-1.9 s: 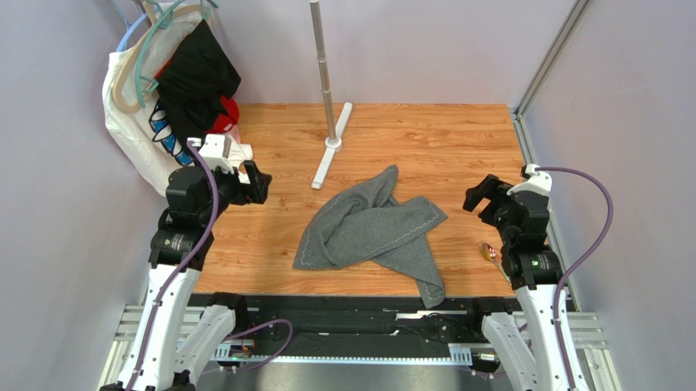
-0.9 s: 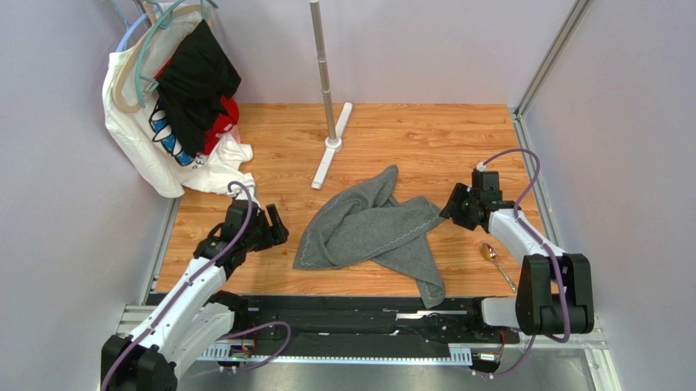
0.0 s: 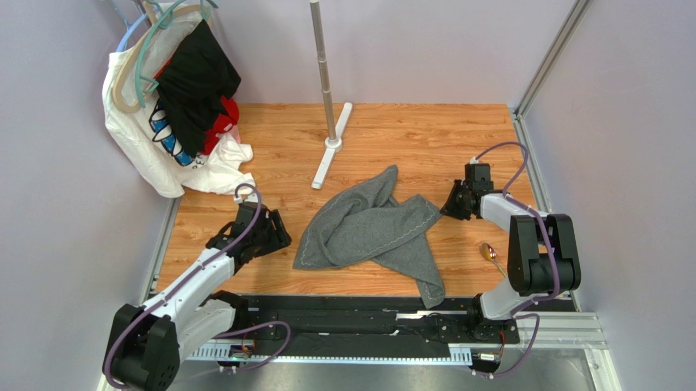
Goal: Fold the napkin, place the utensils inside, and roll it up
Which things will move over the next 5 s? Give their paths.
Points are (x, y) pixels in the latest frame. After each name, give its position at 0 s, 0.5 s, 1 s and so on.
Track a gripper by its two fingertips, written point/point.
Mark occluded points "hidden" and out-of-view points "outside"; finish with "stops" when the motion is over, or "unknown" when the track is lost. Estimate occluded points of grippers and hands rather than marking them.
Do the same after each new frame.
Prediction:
gray cloth napkin: (374, 230) (376, 230) (383, 230) (387, 230) (387, 230) (388, 230) (394, 227) (413, 202) (397, 172) (387, 204) (413, 213)
robot's left gripper: (272, 246)/(290, 239) (288, 251)/(306, 246) (301, 260)/(316, 256) (312, 265)/(326, 260) (311, 266)/(323, 262) (309, 268)/(319, 265) (323, 261)/(323, 261) (313, 165)/(313, 165) (267, 103)/(267, 103) (264, 86)/(264, 86) (374, 113)/(374, 113)
robot's right gripper: (442, 211)/(445, 212) (451, 212)/(451, 212) (461, 212)/(461, 212) (461, 210)/(461, 210) (461, 209)/(461, 209) (462, 211)/(462, 211) (463, 209)/(463, 209) (486, 136)/(486, 136) (557, 108)/(557, 108) (558, 120)/(558, 120) (519, 145)/(519, 145)

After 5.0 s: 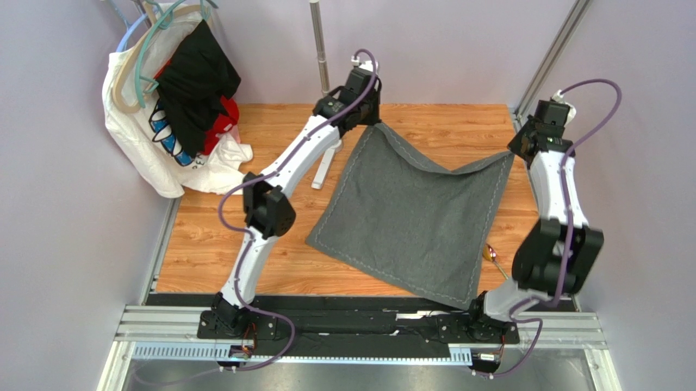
robot's left gripper: (376, 115)/(376, 115) (369, 131)/(395, 133) (373, 205)/(396, 210) (364, 216)/(387, 219) (360, 220)/(381, 221) (356, 221)/(379, 223) (352, 222)/(375, 223) (349, 225)/(372, 227) stops
robot's right gripper: (519, 148)/(519, 148) (493, 140)/(507, 150) (413, 158)/(423, 165) (402, 156)/(410, 163) (410, 138)/(418, 147) (401, 147)/(412, 148) (399, 171)/(411, 168) (401, 169)/(412, 164) (399, 167)/(408, 164) (408, 165)/(410, 165) (423, 136)/(425, 136)

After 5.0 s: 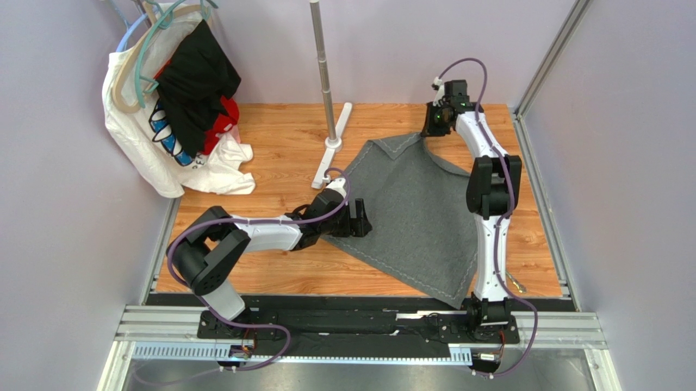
robot's left gripper: (348, 226)/(371, 227) (348, 226)/(371, 227) (349, 227)/(372, 228) (348, 228)/(371, 228) (347, 229)/(370, 230) (348, 229)/(371, 230) (347, 230)/(369, 232) (361, 221)/(383, 230) (429, 255)/(444, 275) (419, 242)/(437, 255) (420, 240)/(436, 258)
robot's right gripper: (425, 135)/(427, 135) (429, 128)/(441, 132) (384, 151)/(396, 151) (385, 164)/(397, 164) (381, 151)/(393, 152) (373, 132)/(383, 135) (378, 91)/(387, 97) (426, 114)/(439, 119) (503, 185)/(519, 197) (491, 193)/(507, 203) (490, 194)/(506, 204)

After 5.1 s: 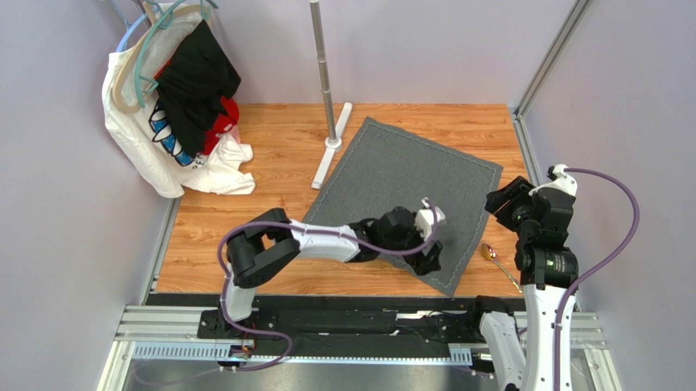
gray cloth napkin: (407, 202) (406, 202) (405, 201) (405, 201) (405, 201) (405, 201) (405, 202) (405, 201) (398, 196) (393, 190) (393, 185)
robot's left gripper: (427, 247)/(441, 267) (438, 271)/(446, 287) (457, 282)/(463, 299) (455, 286)/(461, 302) (455, 284)/(459, 293) (452, 290)/(452, 290) (451, 304)/(451, 304) (437, 260)/(437, 260) (420, 193)/(420, 193) (398, 150)/(398, 150) (394, 138)/(394, 138)
robot's right gripper: (490, 195)/(506, 205) (491, 195)/(507, 205) (491, 197)/(507, 208) (493, 196)/(509, 207) (493, 196)/(509, 207) (494, 195)/(511, 206) (494, 195)/(511, 206) (496, 194)/(513, 205) (495, 189)/(511, 200) (490, 184)/(506, 194) (484, 182)/(500, 192)

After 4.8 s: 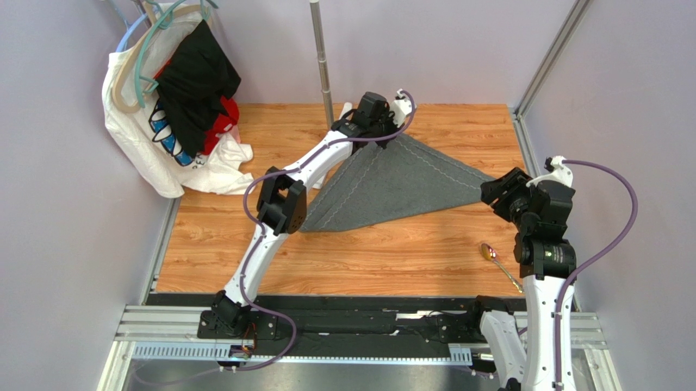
robot's left gripper: (396, 137)/(396, 137) (389, 131)/(389, 131) (385, 122)/(385, 122) (384, 120)/(384, 120) (382, 118)/(382, 118) (382, 116)/(382, 116) (382, 118)/(382, 118) (381, 110)/(395, 131) (367, 131)/(388, 149) (333, 164)/(358, 176) (330, 168)/(355, 182)
robot's right gripper: (484, 185)/(500, 195) (482, 183)/(497, 193) (479, 182)/(494, 191) (474, 181)/(489, 191) (471, 180)/(485, 189) (469, 180)/(484, 189) (467, 179)/(482, 188) (467, 180)/(482, 189) (483, 172)/(496, 184) (487, 162)/(499, 175) (485, 172)/(498, 185)

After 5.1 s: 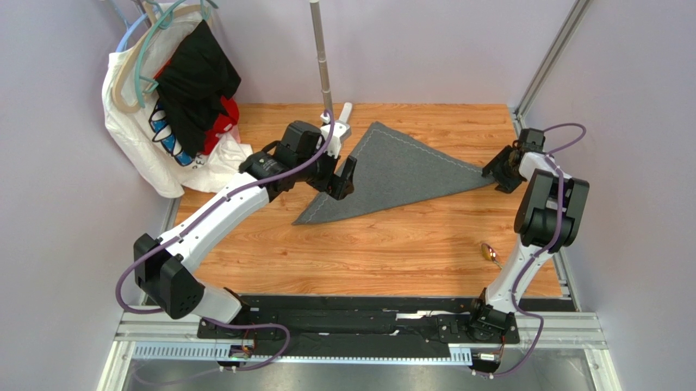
gold spoon: (501, 267) (501, 267) (501, 267) (501, 267) (501, 267) (501, 267) (501, 267) (501, 267) (498, 262) (484, 245) (452, 237)
robot's right gripper: (486, 175)/(498, 187) (492, 182)/(496, 186) (494, 184)/(495, 185) (495, 185)/(495, 185) (502, 186)/(512, 196) (489, 213)/(503, 223) (478, 237)/(491, 244) (480, 244)/(492, 249) (485, 243)/(491, 245) (473, 228)/(473, 228) (443, 211)/(443, 211)

